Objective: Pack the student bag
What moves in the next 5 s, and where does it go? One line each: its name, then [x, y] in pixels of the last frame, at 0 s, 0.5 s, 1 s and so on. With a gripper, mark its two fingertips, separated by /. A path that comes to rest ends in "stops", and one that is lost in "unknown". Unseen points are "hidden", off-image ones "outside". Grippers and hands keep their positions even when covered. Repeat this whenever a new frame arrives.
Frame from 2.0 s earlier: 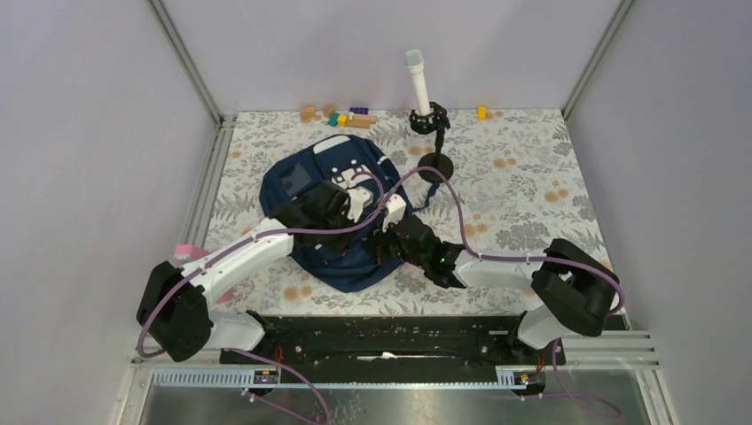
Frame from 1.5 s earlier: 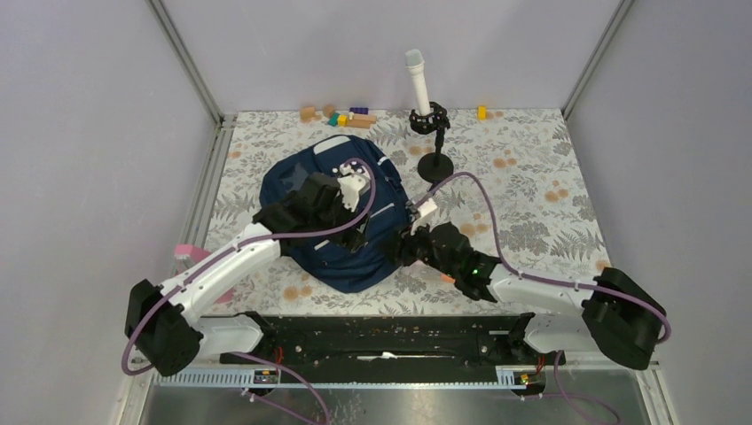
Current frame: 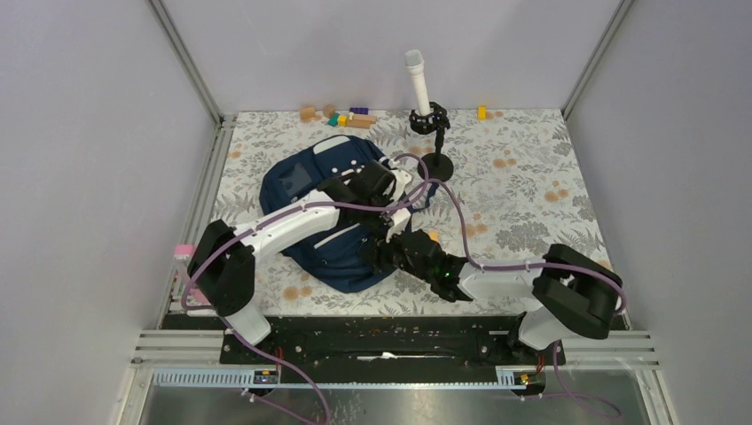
robot's left gripper: [380, 225]/[380, 225] [379, 222]/[379, 223] [377, 219]/[378, 219] [378, 217]/[378, 217] [367, 214]/[368, 214] [365, 213]/[365, 214] [355, 207]/[355, 207] [331, 202]/[358, 219] [326, 253]/[345, 256] [341, 255]/[353, 256] [330, 254]/[345, 255]
robot's right gripper: [357, 252]/[367, 245] [349, 244]/[359, 240] [356, 241]/[356, 241] [364, 247]/[367, 245] [382, 221]/[400, 216] [369, 213]/[385, 209] [379, 212]/[379, 212] [382, 217]/[382, 217] stops

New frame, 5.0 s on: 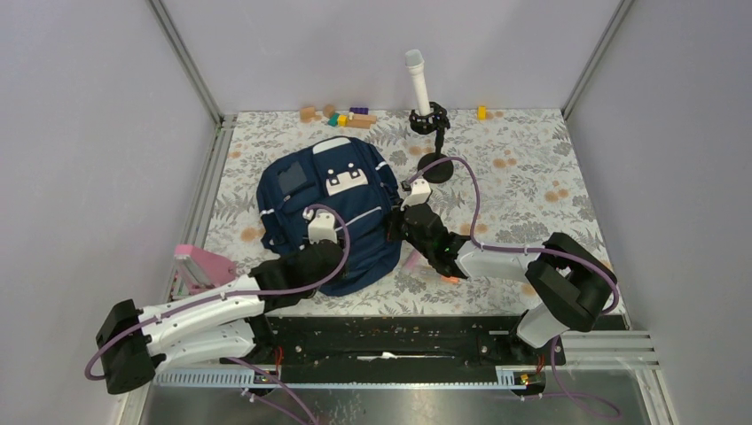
robot's left gripper: [331, 254]/[345, 255] [338, 255]/[346, 256] [334, 257]/[345, 259] [340, 256]/[341, 256] [321, 251]/[322, 251] [305, 240]/[306, 240] [302, 235]/[303, 235] [302, 238]/[302, 238] [302, 238]/[302, 238] [302, 238]/[302, 238] [292, 235]/[293, 235]
robot's right gripper: [381, 218]/[381, 218] [381, 218]/[381, 218] [381, 218]/[381, 218] [382, 218]/[382, 218] [382, 212]/[382, 212] [375, 205]/[375, 205] [375, 204]/[378, 202] [350, 224]/[357, 206] [335, 231]/[338, 213] [337, 211]/[338, 208] [351, 209]/[351, 209]

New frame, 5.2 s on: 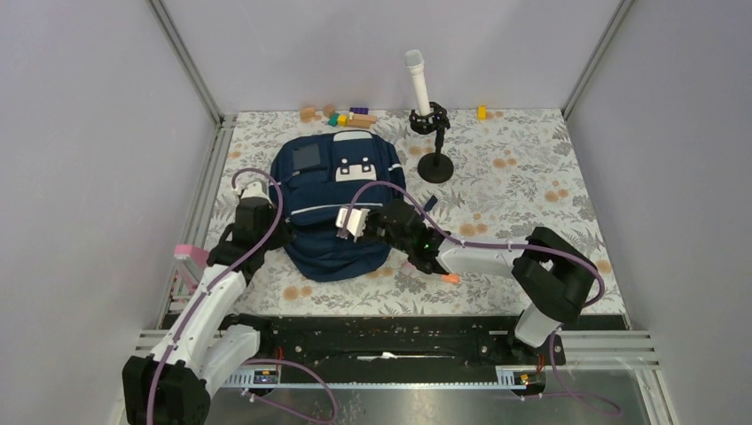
navy blue backpack: [337, 204] [343, 205] [347, 203] [350, 204] [352, 206] stops
peach highlighter with yellow cap: hidden hidden hidden [438, 250] [438, 250] [438, 250] [438, 250] [438, 250] hidden hidden [414, 244]
robot's left gripper: [288, 229]/[289, 229] [288, 217]/[289, 217] [257, 191]/[282, 183] [300, 195]/[327, 207] [328, 201]/[351, 225] [337, 206]/[338, 207] [326, 204]/[327, 204] stops
robot's right gripper: [355, 210]/[355, 210] [355, 214]/[355, 214] [358, 208]/[358, 208] [364, 206]/[364, 206] [365, 209]/[365, 209] [368, 216]/[377, 201] [425, 232]/[447, 222] [439, 255]/[459, 250] [429, 260]/[445, 255] [436, 257]/[443, 255] [416, 257]/[422, 253]

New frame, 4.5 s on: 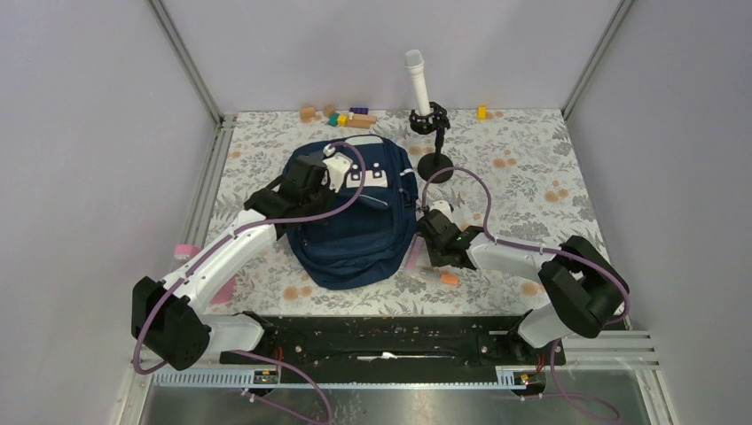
peach highlighter with yellow cap: hidden [416, 242] hidden hidden hidden [349, 207] stops
robot's right gripper: [436, 257]/[443, 255] [418, 255]/[425, 251] [379, 242]/[382, 234] [364, 220]/[365, 212] [358, 224]/[361, 199] [377, 242]/[389, 218] [427, 272]/[448, 262] [423, 281]/[444, 272] [422, 291]/[442, 283] [427, 287]/[436, 283] [435, 281]/[442, 279]

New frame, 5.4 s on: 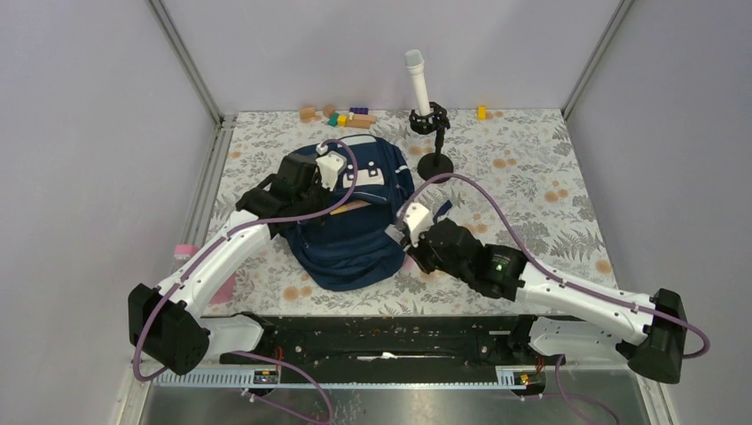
grey highlighter with orange cap: [404, 242] [355, 245] hidden hidden [348, 220] stops
pink highlighter: [414, 254] [414, 254] hidden hidden [414, 254] [414, 254] [414, 254] [414, 254] [416, 256] [421, 259] [416, 237]
robot's right gripper: [407, 249]/[412, 244] [360, 227]/[361, 220] [350, 220]/[351, 206] [360, 235]/[366, 210] [396, 229]/[421, 217] [413, 241]/[437, 241] [408, 243]/[428, 245] [415, 248]/[431, 251] [410, 250]/[427, 253] [415, 250]/[423, 251] [422, 240]/[429, 239]

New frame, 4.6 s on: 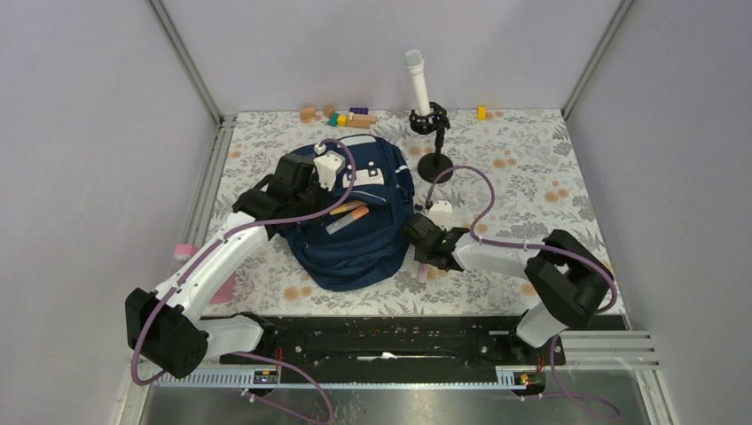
pink highlighter: [423, 259] [413, 228] [372, 225] [352, 230] [354, 224] [357, 221] hidden hidden hidden hidden hidden
robot's left gripper: [326, 209]/[326, 209] [326, 209]/[326, 210] [326, 209]/[326, 210] [326, 209]/[326, 210] [325, 209]/[326, 209] [339, 215]/[339, 215] [367, 221]/[389, 234] [327, 239]/[357, 252] [327, 255]/[348, 262] [332, 261]/[345, 264] [338, 256]/[348, 259]
robot's right gripper: [422, 251]/[429, 252] [408, 231]/[414, 228] [367, 222]/[370, 214] [350, 221]/[351, 213] [353, 229]/[359, 204] [385, 218]/[405, 201] [412, 231]/[436, 221] [418, 236]/[443, 227] stops

